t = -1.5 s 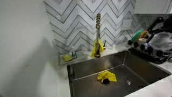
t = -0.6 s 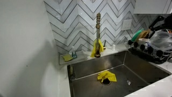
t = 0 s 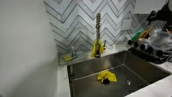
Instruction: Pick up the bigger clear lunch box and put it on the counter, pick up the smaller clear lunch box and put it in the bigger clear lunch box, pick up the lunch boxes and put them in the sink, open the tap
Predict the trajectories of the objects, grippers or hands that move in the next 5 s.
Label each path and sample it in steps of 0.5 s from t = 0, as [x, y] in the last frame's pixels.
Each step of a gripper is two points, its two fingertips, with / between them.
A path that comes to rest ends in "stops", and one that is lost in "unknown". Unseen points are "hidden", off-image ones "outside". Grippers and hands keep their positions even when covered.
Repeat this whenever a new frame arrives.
bigger clear lunch box: [161, 41] [161, 41] [161, 41] [161, 41] [161, 41] [160, 39] [157, 36] [162, 32] [171, 33] hidden hidden
gripper: [164, 28]/[149, 25] outside/[163, 30] outside/[169, 39] outside/[168, 44] outside/[168, 47] [170, 46]/[169, 45] [171, 40]/[170, 40] outside outside outside outside

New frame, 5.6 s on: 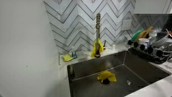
gripper: outside outside outside outside outside outside/[158, 35] outside/[158, 35] outside/[160, 32] outside/[161, 34] [171, 39]/[157, 37] [165, 39]/[159, 39]

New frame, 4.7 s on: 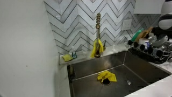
smaller clear lunch box: [160, 40] [158, 39] [157, 34] hidden hidden hidden hidden hidden hidden hidden hidden
gripper: [168, 40]/[158, 38] [163, 38]/[161, 38] [165, 34]/[164, 34] outside outside outside outside outside outside outside outside

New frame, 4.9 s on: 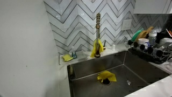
bigger clear lunch box: hidden hidden hidden hidden hidden hidden hidden hidden [171, 71] [169, 73] [163, 75]
smaller clear lunch box: hidden hidden hidden hidden hidden hidden hidden hidden hidden [169, 71] [164, 72]

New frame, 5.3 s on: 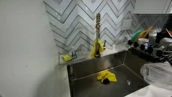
bigger clear lunch box: [158, 75] [158, 75] [145, 78] [124, 76] [117, 74] [115, 72] [108, 77] [103, 77] [102, 77] [102, 81] [102, 81]
smaller clear lunch box: [160, 73] [160, 73] [146, 74] [126, 73] [119, 72] [117, 70] [110, 75] [105, 75] [103, 76] [102, 81] [102, 80]
gripper: outside outside [162, 80]/[161, 80] [135, 79]/[134, 78] [128, 78]/[127, 77] [125, 76]/[124, 76] [118, 80]/[117, 80] [112, 80]/[111, 80] [109, 80]/[109, 79] [111, 79]/[107, 77] [114, 76]/[105, 71]

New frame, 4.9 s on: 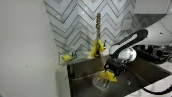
gripper: [113, 78]/[105, 73] [116, 67]/[107, 63] [118, 63]/[109, 59] [118, 53]/[108, 51] [116, 46]/[107, 45] [116, 42]/[107, 42] [114, 41]/[106, 41] [112, 41]/[104, 42] stops

